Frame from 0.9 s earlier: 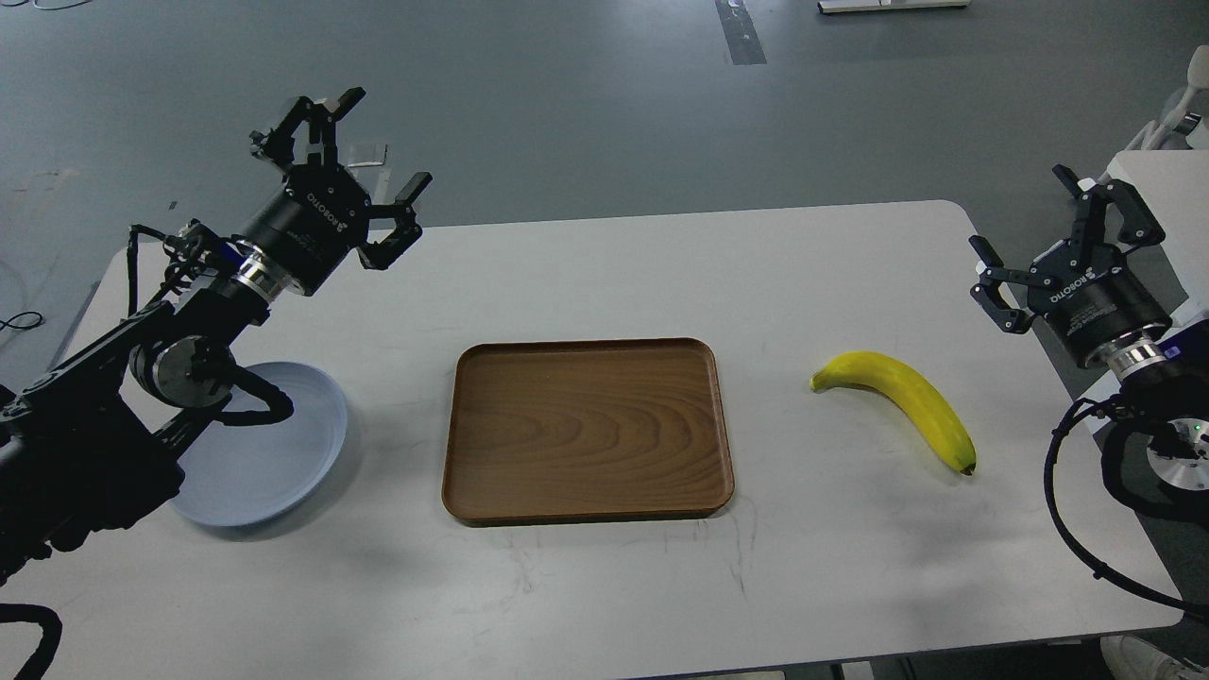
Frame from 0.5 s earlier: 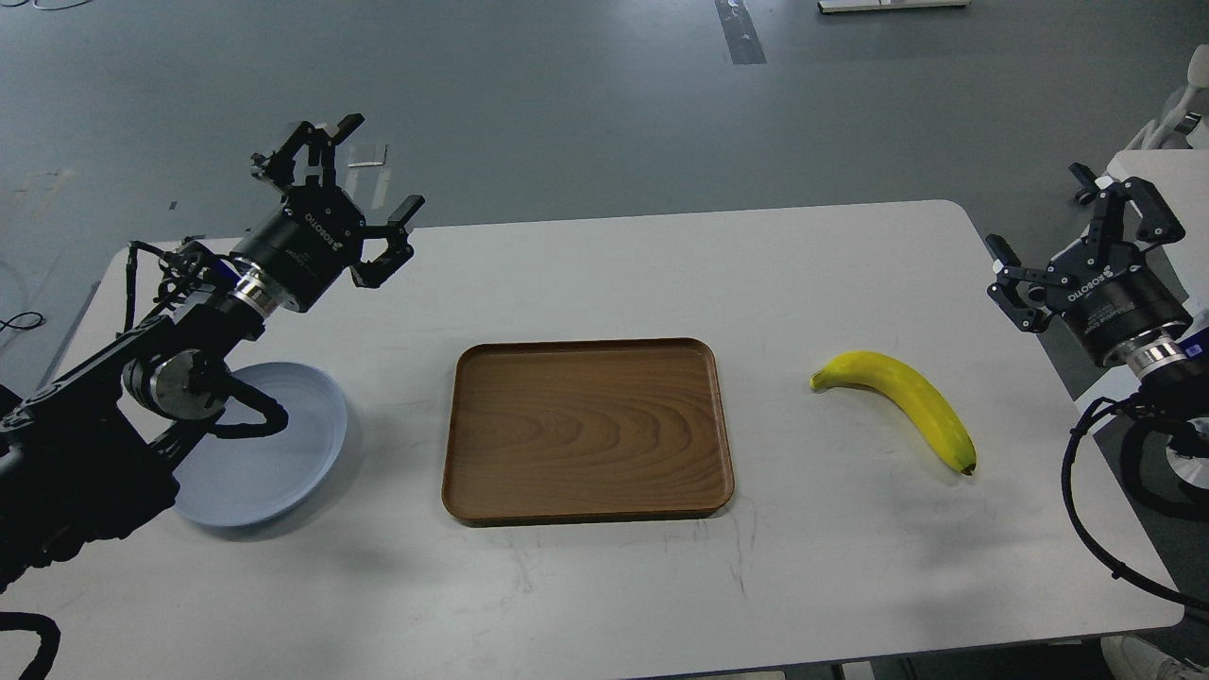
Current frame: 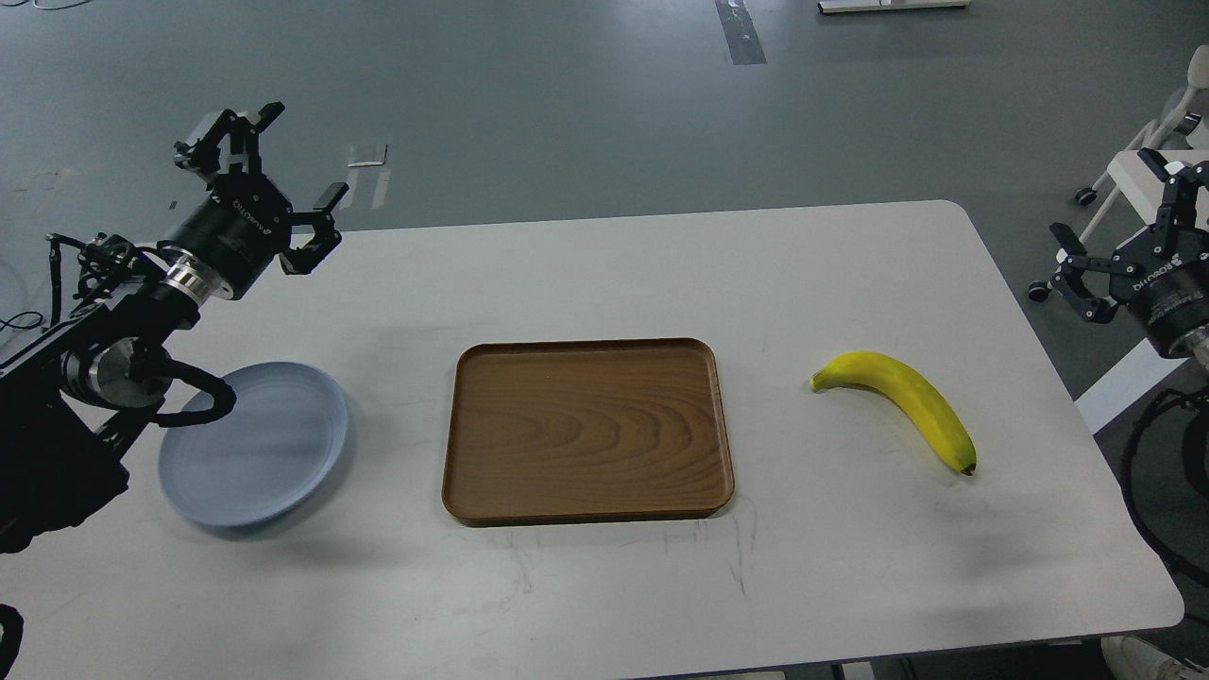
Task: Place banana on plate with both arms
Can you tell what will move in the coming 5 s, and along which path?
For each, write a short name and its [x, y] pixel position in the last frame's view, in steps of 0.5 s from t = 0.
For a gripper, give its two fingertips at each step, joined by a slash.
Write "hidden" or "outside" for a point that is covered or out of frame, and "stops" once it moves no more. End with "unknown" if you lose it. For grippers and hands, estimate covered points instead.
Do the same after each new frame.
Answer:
light blue plate: [253, 444] [253, 444] [253, 444] [253, 444] [253, 444] [248, 446] [295, 442] [428, 422] [561, 402] [595, 415] [600, 425]
robot's left gripper: [268, 102]/[332, 175] [285, 56]/[339, 146] [354, 191]/[312, 200] [249, 361]/[187, 348] [195, 421]/[134, 420] [171, 442]/[171, 442] [178, 416]/[178, 416] [390, 246]/[390, 246] [534, 325]/[534, 325] [542, 362]/[542, 362] [579, 349]/[524, 336]
robot's right gripper: [1157, 152]/[1071, 220] [1153, 166]/[1071, 234] [1152, 165]/[1070, 234] [1145, 167]/[1064, 235] [1143, 167]/[1062, 235] [1142, 167]/[1061, 235] [1145, 164]/[1063, 232] [1150, 162]/[1067, 230] [1178, 161]/[1094, 229] stops

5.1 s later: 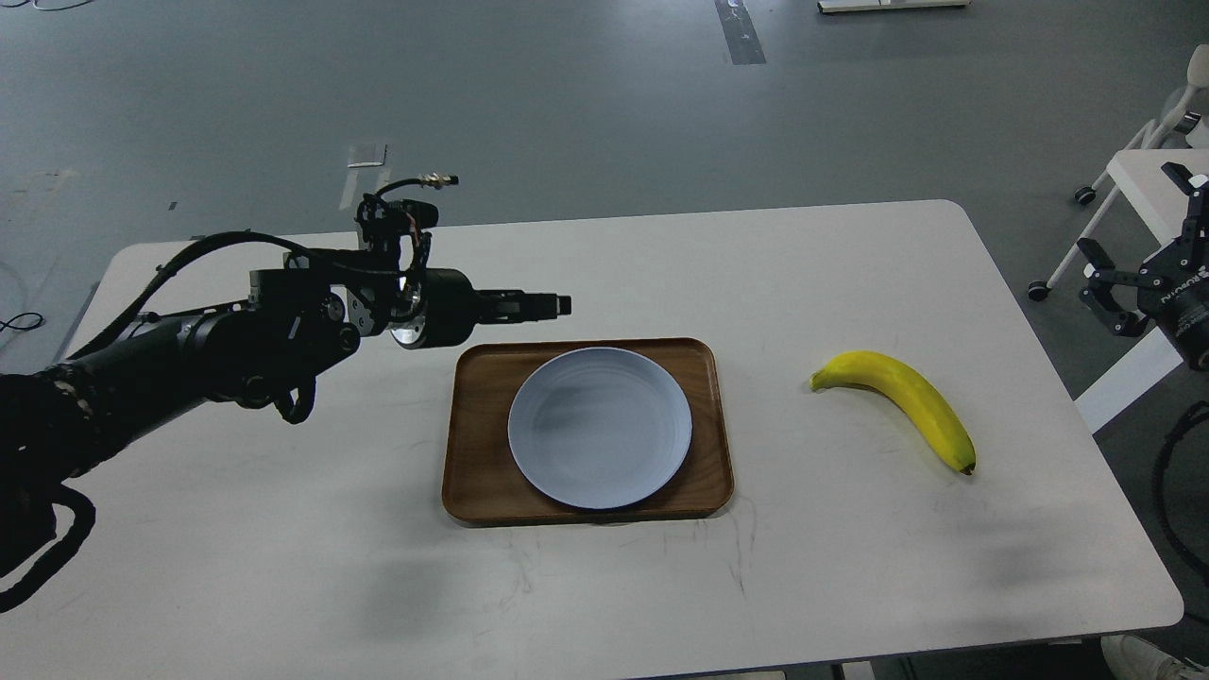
yellow banana: [907, 399] [907, 399] [907, 399] [907, 399] [900, 383] [881, 337] [808, 272] [707, 323] [605, 375] [610, 387] [612, 404]
robot's left gripper: [576, 311]/[522, 310] [317, 96]/[347, 173] [256, 165]/[307, 235] [267, 156]/[318, 226] [266, 155]/[317, 226] [261, 154]/[314, 224] [263, 152]/[315, 222] [262, 151]/[315, 221] [250, 148]/[303, 219] [241, 145]/[296, 216] [232, 140]/[288, 212]
robot's right gripper: [1181, 166]/[1097, 234] [1153, 183]/[1077, 252] [1006, 254]/[1024, 308] [908, 366]/[966, 356] [885, 387]/[899, 382] [910, 380]/[910, 380] [804, 263]/[804, 263] [627, 337]/[627, 337] [606, 372]/[606, 372] [602, 395]/[639, 374] [548, 321]/[605, 302]

